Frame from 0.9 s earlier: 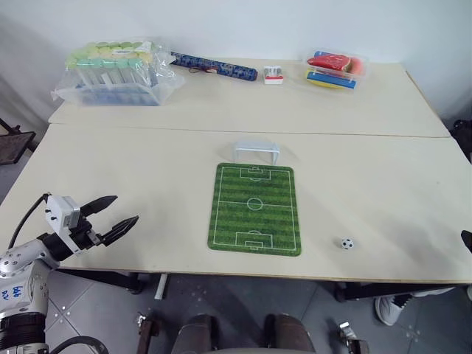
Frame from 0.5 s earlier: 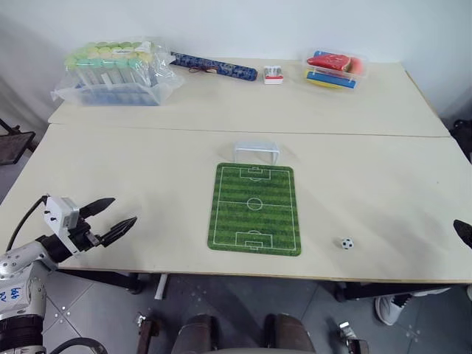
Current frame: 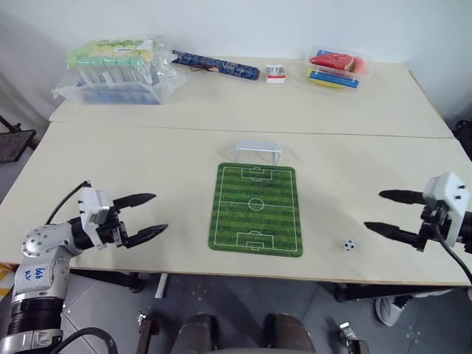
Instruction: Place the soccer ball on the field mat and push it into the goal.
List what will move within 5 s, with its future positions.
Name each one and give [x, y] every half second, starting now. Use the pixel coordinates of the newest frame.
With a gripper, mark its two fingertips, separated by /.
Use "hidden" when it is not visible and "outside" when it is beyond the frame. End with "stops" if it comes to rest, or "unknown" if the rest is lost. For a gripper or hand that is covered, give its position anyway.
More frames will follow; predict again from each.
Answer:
small soccer ball: [347, 243] [346, 241] [342, 231] [291, 220] [251, 229] [246, 237] [247, 238] [247, 238] [246, 222] [245, 205] [242, 169]
left gripper: [156, 195]/[168, 225] [165, 206]/[171, 240] [171, 210]/[175, 246] [173, 208]/[178, 244] [167, 217]/[171, 254] [162, 221]/[167, 260] [159, 218]/[165, 257] [156, 215]/[164, 254] [156, 214]/[163, 252] [156, 213]/[162, 251] [146, 202]/[156, 235]
right gripper: [379, 194]/[364, 223] [356, 212]/[350, 237] [338, 221]/[337, 238] [286, 214]/[286, 228] [246, 224]/[248, 237] [240, 232]/[243, 245] [239, 232]/[242, 249] [237, 231]/[240, 251] [237, 220]/[239, 233] [238, 209]/[238, 215] [269, 175]/[267, 185]

